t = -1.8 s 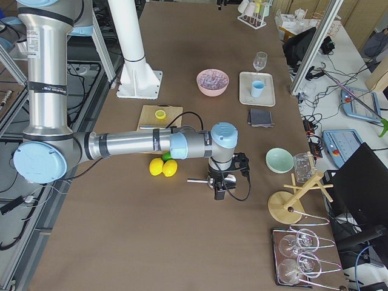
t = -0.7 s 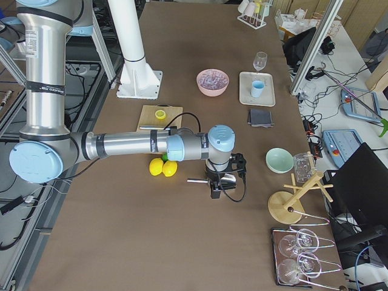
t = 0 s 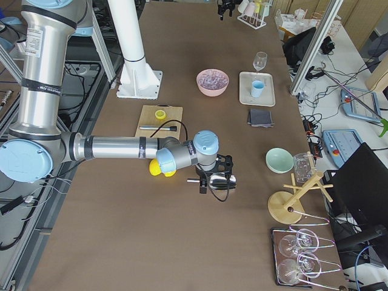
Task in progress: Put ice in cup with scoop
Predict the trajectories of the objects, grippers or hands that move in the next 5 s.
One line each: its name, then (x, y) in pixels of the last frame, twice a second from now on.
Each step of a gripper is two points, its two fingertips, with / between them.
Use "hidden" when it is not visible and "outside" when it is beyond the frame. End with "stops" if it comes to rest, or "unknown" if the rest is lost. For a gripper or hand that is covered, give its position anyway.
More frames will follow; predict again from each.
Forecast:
metal scoop: (216, 181) (216, 181) (216, 181) (216, 182) (217, 183) (218, 170) (219, 152) (220, 135) (219, 113) (217, 100) (214, 89)
robot's left gripper: (230, 17)/(222, 21) (222, 40)/(211, 42) (216, 54)/(204, 55) (219, 61)/(207, 62) (218, 67)/(205, 68) (216, 72)/(203, 73) (213, 75)/(200, 75) (212, 76)/(199, 76) (212, 76)/(200, 76) (215, 75)/(202, 76) (219, 72)/(206, 73)
robot's right gripper: (205, 171)/(203, 190) (202, 170)/(200, 188) (197, 170)/(196, 186) (193, 176)/(191, 190) (194, 180)/(193, 185) (194, 176)/(194, 180) (198, 158)/(198, 162) (200, 141)/(202, 144) (203, 120)/(206, 122) (201, 97)/(205, 99) (199, 92)/(203, 93)

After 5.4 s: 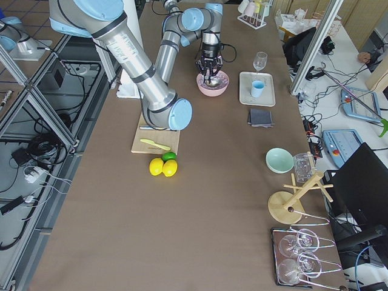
robot's right gripper: (204, 84)/(208, 84) (208, 81)/(212, 82) (207, 82)/(211, 82) (207, 83)/(210, 83) (207, 83)/(210, 83) (209, 87)/(212, 88) (208, 93)/(212, 94) (206, 94)/(209, 94) (204, 94)/(207, 95) stops

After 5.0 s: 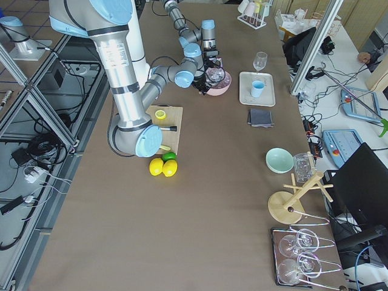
metal scoop: (212, 79) (217, 81) (227, 81) (239, 79) (249, 82) (252, 85) (251, 85) (252, 84) (253, 83) (252, 82) (245, 91)
scoopful of ice cubes: (216, 75) (222, 77) (232, 77) (244, 76) (254, 80) (257, 85) stops
robot's left gripper: (217, 75)/(205, 76) (218, 75)/(205, 77) (218, 75)/(205, 77) (220, 73)/(208, 75) (221, 68)/(209, 69) (220, 59)/(208, 61) (225, 44)/(215, 47) (230, 26)/(222, 29) (229, 16)/(224, 20) (225, 1)/(223, 6) outside
robot's right gripper: (201, 93)/(204, 94) (204, 95)/(207, 96) (210, 91)/(213, 93) (221, 89)/(224, 91) (237, 89)/(239, 91) (236, 91)/(239, 93) (236, 88)/(238, 90) (240, 87)/(243, 88) (241, 85)/(244, 87) (241, 84)/(244, 86) (237, 87)/(240, 88)

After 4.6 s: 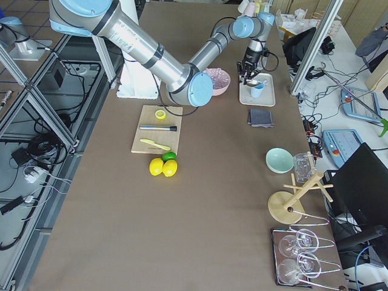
metal scoop: (252, 82) (243, 93) (234, 113) (228, 144) (224, 171) (220, 178) (217, 183) stops
robot's right gripper: (240, 83)/(243, 85) (234, 91)/(237, 92) (216, 115)/(219, 117) (204, 146)/(205, 149) (199, 168)/(199, 172) (197, 176)/(197, 181) (196, 170)/(195, 185) (195, 171)/(194, 189) (193, 178)/(194, 198) (189, 178)/(189, 199) (189, 180)/(188, 201)

